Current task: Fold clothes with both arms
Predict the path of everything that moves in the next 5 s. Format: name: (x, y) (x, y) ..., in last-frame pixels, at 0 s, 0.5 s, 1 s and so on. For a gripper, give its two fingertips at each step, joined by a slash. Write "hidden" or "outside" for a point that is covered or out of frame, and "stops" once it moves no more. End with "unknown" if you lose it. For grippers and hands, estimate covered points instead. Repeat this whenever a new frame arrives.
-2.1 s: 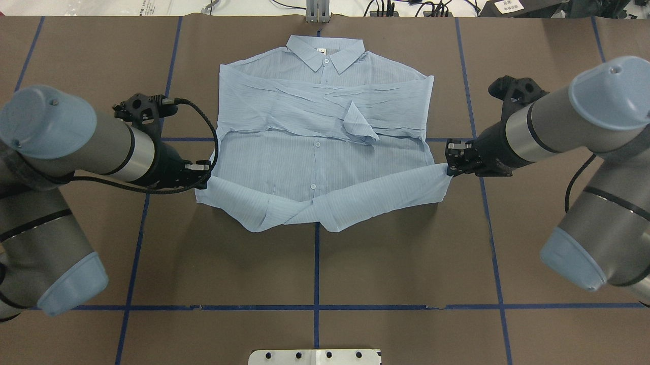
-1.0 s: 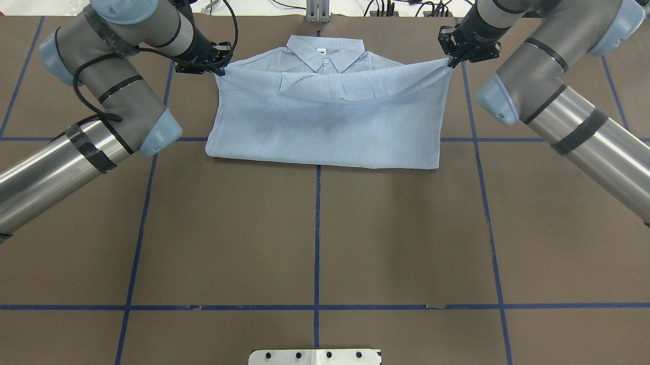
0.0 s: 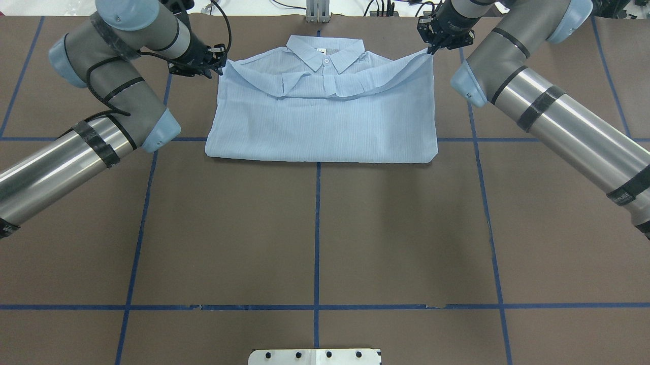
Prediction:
light blue collared shirt: (324, 108) (323, 109) (323, 109) (323, 109) (323, 109) (335, 119) (380, 176) (400, 220) (402, 230) stops
robot's left gripper: (212, 74)/(219, 72) (197, 76)/(229, 67) (197, 75)/(230, 65) (197, 74)/(230, 65) (193, 78)/(226, 68) (191, 78)/(224, 68) (186, 78)/(219, 68) (188, 79)/(221, 68) (225, 113)/(257, 100) (262, 173)/(294, 160) (269, 189)/(298, 178)
robot's right gripper: (429, 51)/(430, 51) (419, 58)/(443, 64) (413, 116)/(447, 123) (411, 148)/(442, 153) (417, 153)/(430, 155) (436, 160)/(436, 160) (469, 268)/(469, 268) (435, 357)/(446, 357) (400, 270)/(439, 275) (408, 211)/(447, 221) (409, 203)/(447, 214)

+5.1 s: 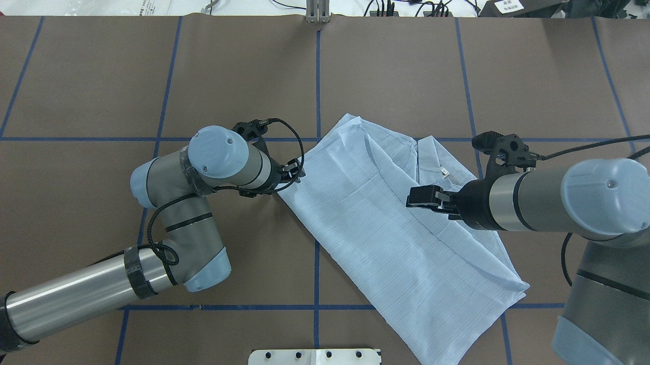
light blue collared shirt: (402, 230) (402, 230) (398, 227) (342, 194) (336, 181) stops
robot's left gripper: (270, 190)/(298, 178) (286, 187)/(290, 185) (271, 159)/(271, 159) (261, 99)/(261, 99) (274, 73)/(274, 73) (258, 67)/(271, 63) (214, 72)/(246, 64) (201, 78)/(234, 72) (201, 80)/(235, 74) (203, 81)/(236, 75) (209, 86)/(242, 79)
robot's right gripper: (409, 202)/(447, 213) (410, 199)/(448, 210) (411, 196)/(449, 208) (411, 194)/(449, 206) (412, 194)/(450, 206) (397, 192)/(435, 204) (373, 197)/(413, 201) (355, 229)/(392, 221) (358, 246)/(395, 235) (369, 244)/(405, 231) (390, 232)/(425, 218)

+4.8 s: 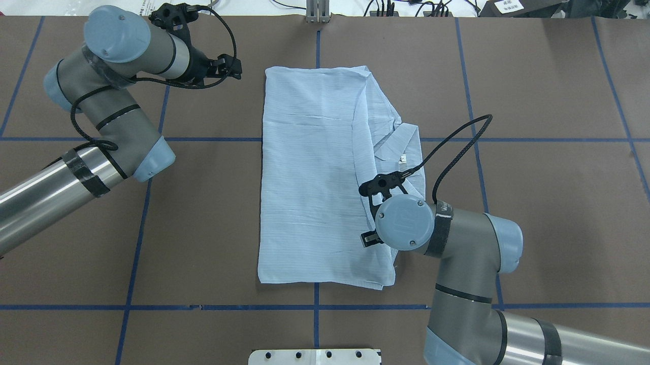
robot's left gripper: (205, 83)/(238, 76) (215, 90)/(248, 82) (223, 101)/(256, 92) (238, 193)/(273, 182) (252, 272)/(288, 256) (256, 282)/(286, 267) (258, 282)/(284, 269) (270, 278)/(276, 275) (275, 273)/(276, 273) (280, 266)/(281, 266) (280, 265)/(281, 265)
robot's right gripper: (376, 238)/(412, 225) (414, 223)/(449, 208) (413, 207)/(450, 193) (404, 214)/(445, 205) (394, 223)/(437, 220) (391, 224)/(435, 222) (391, 224)/(435, 222) (393, 224)/(437, 222) (391, 225)/(435, 225) (368, 253)/(410, 266) (370, 255)/(404, 281)

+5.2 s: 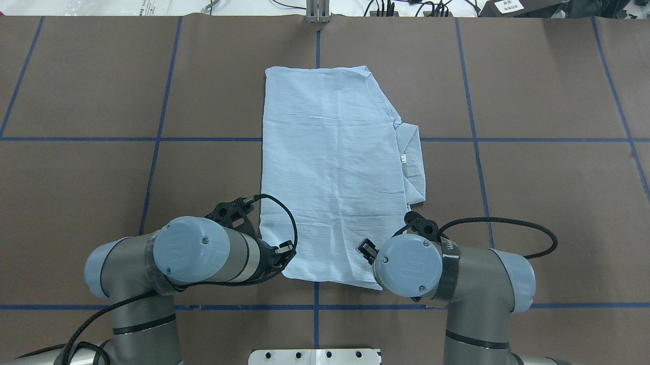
robot's left gripper: (280, 265)/(281, 265) (280, 264)/(280, 264) (280, 264)/(280, 263) (279, 264)/(280, 263) (279, 263)/(279, 263) (279, 263)/(279, 263) (279, 263)/(279, 263) (278, 263)/(278, 263) (279, 263)/(279, 263) (281, 261)/(281, 261) (283, 251)/(283, 251)
robot's right gripper: (371, 257)/(403, 284) (365, 266)/(395, 293) (362, 274)/(393, 300) (363, 276)/(390, 298) (358, 275)/(380, 294) (357, 275)/(379, 293) (360, 272)/(380, 290) (365, 272)/(374, 280) (370, 272)/(370, 272) (369, 264)/(370, 264) (368, 251)/(368, 251)

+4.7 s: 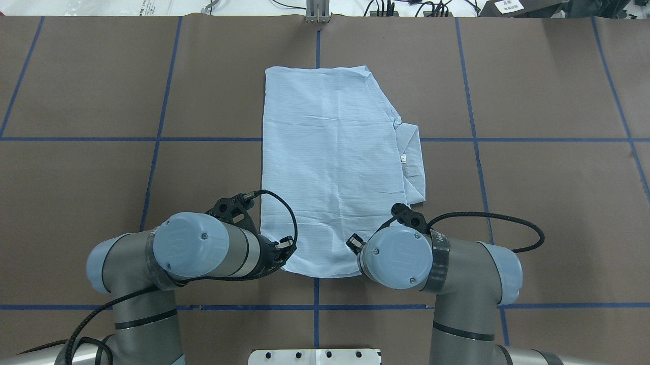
light blue collared shirt: (335, 173) (335, 171) (335, 172) (332, 215) (331, 231) (331, 214) (330, 204) (330, 196) (331, 190) stops
robot's left gripper: (281, 260)/(282, 260) (282, 247)/(282, 247) (278, 252)/(279, 252) (273, 294)/(273, 293) (268, 322)/(269, 321) (267, 249)/(267, 249) (270, 180)/(270, 180) (267, 148)/(267, 148) (276, 136)/(276, 136) (275, 136)/(278, 134) (250, 123)/(274, 104)
robot's right gripper: (369, 262)/(370, 262) (368, 245)/(368, 245) (368, 252)/(368, 252) (366, 304)/(367, 304) (370, 316)/(371, 317) (374, 247)/(374, 247) (372, 185)/(372, 185) (363, 149)/(364, 149) (356, 133)/(357, 133) (351, 129)/(362, 133) (344, 111)/(376, 123)

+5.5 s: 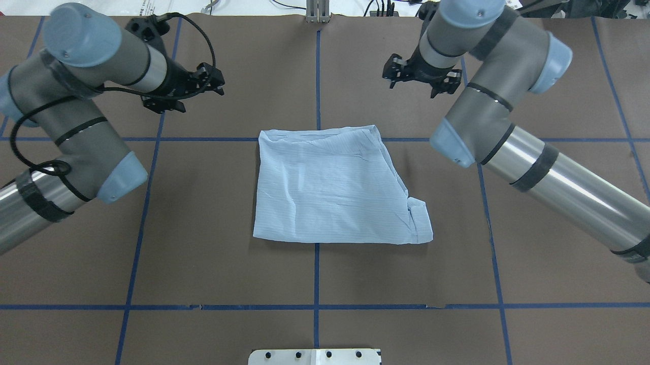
robot's left gripper: (182, 107)/(217, 92) (47, 92)/(87, 94) outside outside outside outside outside outside outside stops
robot's right gripper: (396, 85)/(433, 93) (520, 80)/(560, 74) (631, 119)/outside outside outside outside outside outside stops

